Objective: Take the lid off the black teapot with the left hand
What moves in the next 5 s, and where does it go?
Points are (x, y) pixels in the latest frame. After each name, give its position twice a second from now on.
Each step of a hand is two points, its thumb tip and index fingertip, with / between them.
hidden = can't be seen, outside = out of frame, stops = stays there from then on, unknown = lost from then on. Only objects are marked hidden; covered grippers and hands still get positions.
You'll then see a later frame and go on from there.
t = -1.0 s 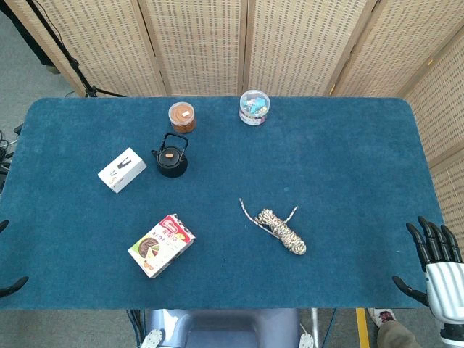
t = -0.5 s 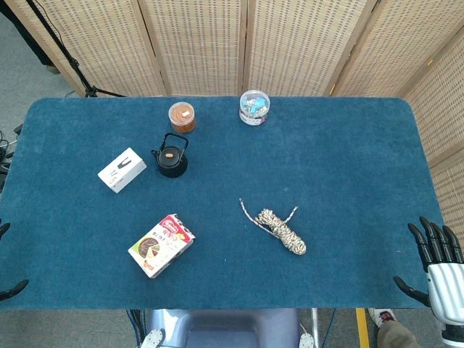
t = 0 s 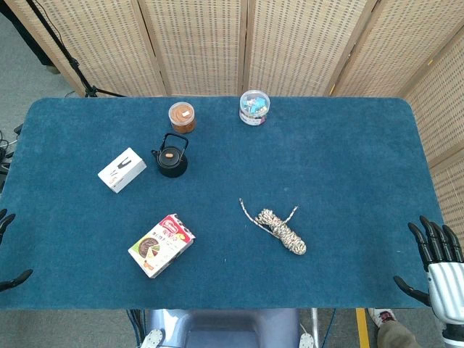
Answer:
black teapot lid: (170, 157) (170, 157) (170, 157) (170, 157) (170, 157) (170, 157) (170, 157) (170, 156) (170, 154) (170, 162) (149, 191)
left robot hand: (32, 270)/(14, 215) (70, 212)/(66, 165) (120, 170)/(128, 141) (146, 157)/(150, 143) (160, 154)/(164, 146) (164, 157)/(167, 148) (167, 159)/(170, 150) (167, 158)/(170, 150) (167, 156)/(170, 149) (167, 165)/(171, 156) (145, 193)/(149, 184)
right robot hand: (394, 277)/(409, 223) (396, 273)/(410, 220) (402, 266)/(419, 213) (407, 261)/(427, 209) (408, 260)/(427, 208) (409, 260)/(428, 208) (411, 259)/(429, 208) (411, 259)/(431, 208) (410, 260)/(430, 209) (409, 262)/(428, 210) (405, 265)/(424, 212)

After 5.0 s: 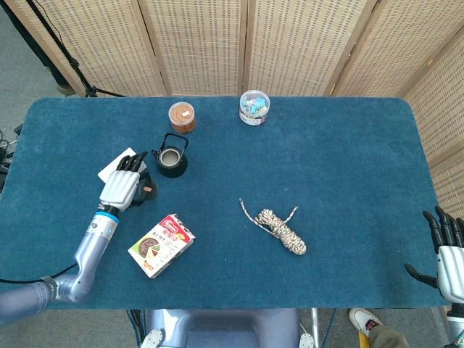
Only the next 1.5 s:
black teapot lid: (149, 191) (149, 198) stops
left robot hand: (145, 193)/(149, 184) (146, 201)/(150, 188) (135, 207)/(139, 175) (93, 221)/(88, 173)

